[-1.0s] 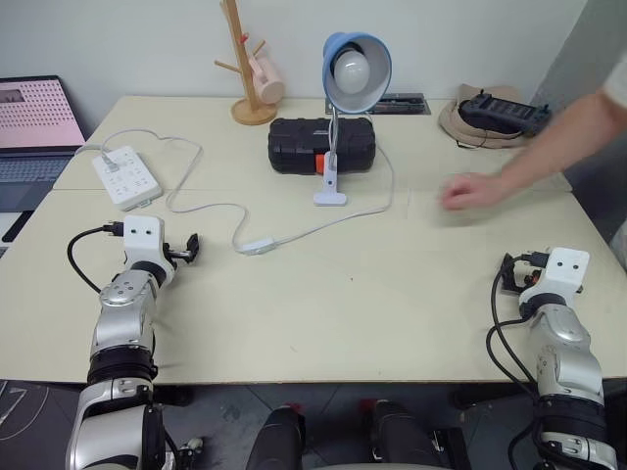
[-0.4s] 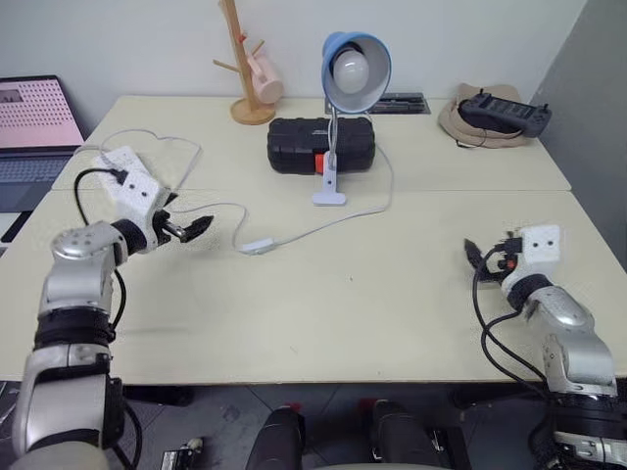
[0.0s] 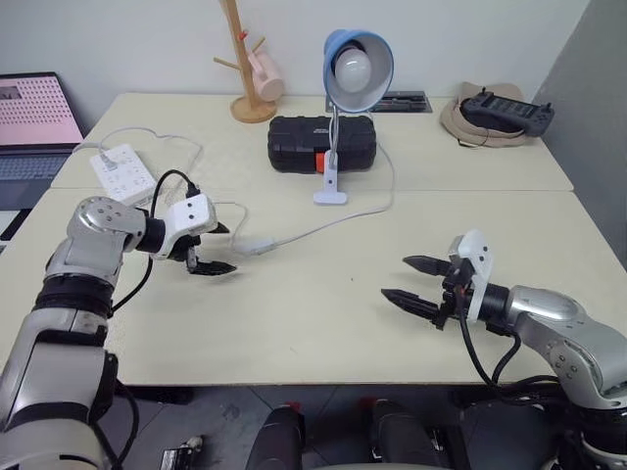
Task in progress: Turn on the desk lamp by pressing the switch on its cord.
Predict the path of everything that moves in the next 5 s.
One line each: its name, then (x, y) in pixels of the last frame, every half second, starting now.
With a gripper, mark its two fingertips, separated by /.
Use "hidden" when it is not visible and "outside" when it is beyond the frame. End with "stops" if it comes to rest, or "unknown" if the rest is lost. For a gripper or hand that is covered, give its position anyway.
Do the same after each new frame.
white inline cord switch: (258, 246) (258, 246) (260, 244) (300, 224) (359, 212) (368, 225) (371, 230) (371, 227) (370, 229) (363, 236) (328, 235)
left gripper: (237, 268)/(230, 231) (257, 261)/(252, 231) (252, 253)/(248, 242) (295, 239)/(292, 235) (357, 232)/(353, 234) (366, 245)/(362, 247) (368, 250)/(364, 251) (368, 249)/(364, 251) (368, 252)/(363, 253) (361, 257)/(357, 258) (321, 246)/(317, 236)
right gripper: (380, 290)/(403, 259) (374, 293)/(398, 261) (380, 288)/(405, 258) (385, 273)/(409, 253) (392, 236)/(397, 238) (369, 231)/(375, 236) (360, 230)/(369, 237) (359, 236)/(365, 239) (364, 241)/(370, 242) (389, 263)/(394, 260) (401, 281)/(432, 255)

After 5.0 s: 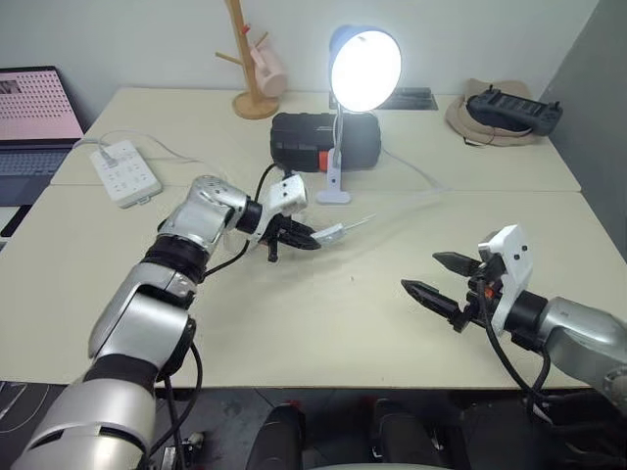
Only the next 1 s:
white inline cord switch: (328, 235) (325, 247) (320, 250)
left gripper: (321, 246)/(317, 236) (320, 258)/(320, 239) (274, 233)/(269, 197)
right gripper: (401, 281)/(432, 255) (399, 294)/(434, 270) (413, 289)/(443, 260)

